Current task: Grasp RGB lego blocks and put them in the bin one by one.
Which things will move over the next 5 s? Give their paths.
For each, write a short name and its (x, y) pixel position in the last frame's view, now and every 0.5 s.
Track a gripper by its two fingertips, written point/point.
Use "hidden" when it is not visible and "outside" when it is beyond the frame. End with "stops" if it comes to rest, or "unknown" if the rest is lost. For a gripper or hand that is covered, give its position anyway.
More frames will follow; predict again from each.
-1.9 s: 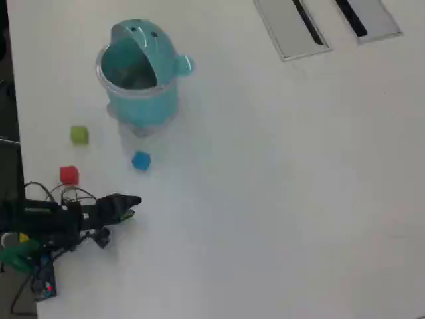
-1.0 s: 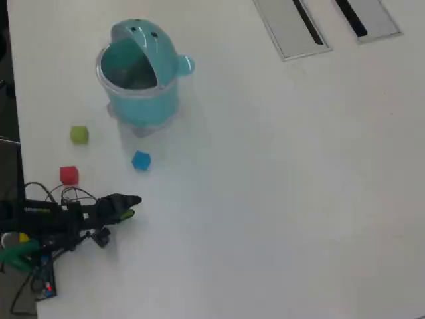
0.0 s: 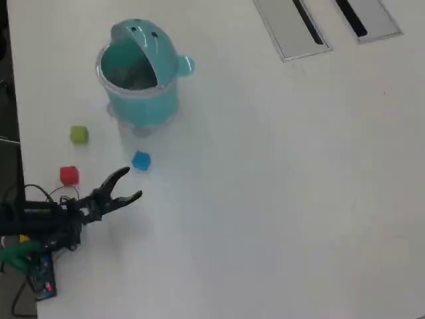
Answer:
gripper: (132, 169)/(139, 185) (133, 155)/(142, 171) (116, 105)/(130, 119) (86, 114)/(101, 118) (61, 137)/(78, 136) (66, 169)/(81, 165) (62, 182)/(77, 177) (63, 180)/(78, 176) (61, 176)/(77, 173) (56, 173)/(71, 171) (61, 171)/(72, 170)

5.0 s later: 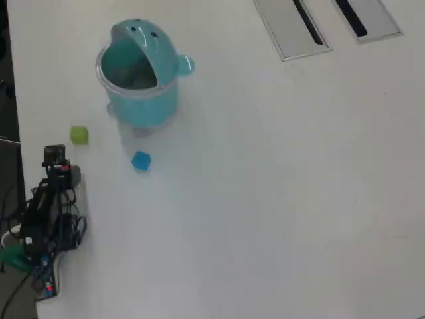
red block: (68, 173) (62, 140) (61, 96) (76, 59) (102, 55) (117, 71) (131, 86) stops
gripper: (61, 171)/(72, 170) (52, 143)/(63, 142) (44, 83)/(57, 83) (65, 40)/(78, 42) (111, 44)/(121, 47) (109, 46)/(123, 48) (97, 57)/(111, 59) (67, 79)/(82, 79) (53, 111)/(68, 109) (59, 124)/(73, 122) (65, 130)/(79, 128)

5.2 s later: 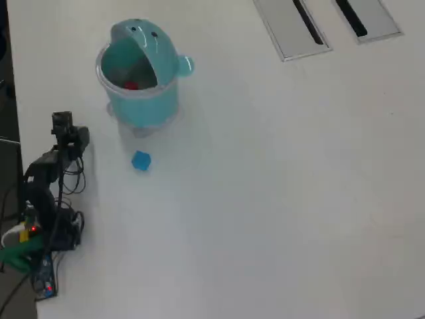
green block: hidden hidden (84, 130) (85, 125) (88, 106) (92, 74) (103, 53) hidden hidden hidden hidden
gripper: (68, 130)/(82, 128) (71, 131)/(84, 130) (78, 135)/(88, 134) (79, 124)/(89, 124) (87, 110)/(97, 112) (87, 74)/(98, 74) (103, 55)/(112, 55) (101, 55)/(113, 55) (91, 83)/(104, 83) (100, 129)/(114, 130) (106, 148)/(120, 150)

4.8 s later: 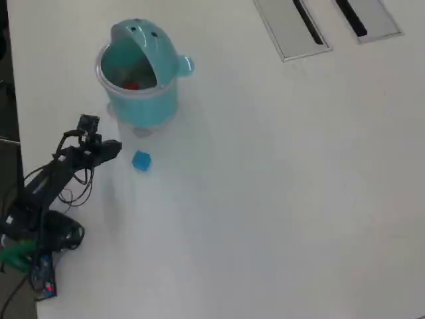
blue block: (141, 161) (141, 161) (141, 161) (141, 161) (136, 155) (124, 139) (109, 111) (94, 74) (83, 44) (93, 42) hidden
gripper: (103, 141)/(117, 143) (116, 143)/(129, 145) (126, 153)/(139, 156) (132, 155)/(144, 158) (136, 153)/(145, 155) (125, 138)/(134, 138) (95, 91)/(105, 90) (75, 61)/(85, 59) (79, 44)/(89, 41) (89, 36)/(99, 34) (91, 38)/(102, 35)

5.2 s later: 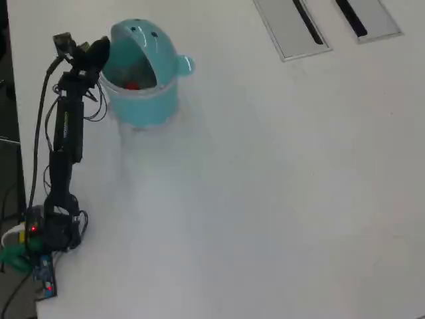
gripper: (90, 39)/(102, 36) (87, 44)/(100, 41) (80, 52)/(95, 51) (79, 60)/(94, 59) (73, 76)/(88, 75) (66, 104)/(81, 103) (69, 127)/(84, 126) (76, 118)/(91, 120) (92, 114)/(107, 121) (107, 114)/(122, 126) (118, 121)/(132, 136)

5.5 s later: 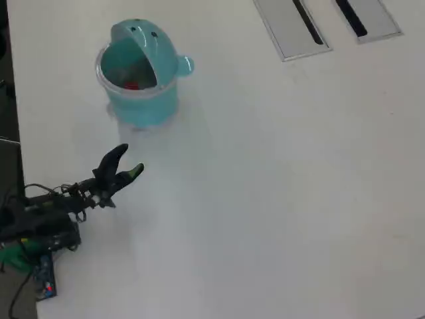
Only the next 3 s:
gripper: (131, 144)/(140, 158) (135, 165)/(142, 178) (137, 182)/(141, 193) (144, 195)/(142, 207) (143, 204)/(138, 214) stops

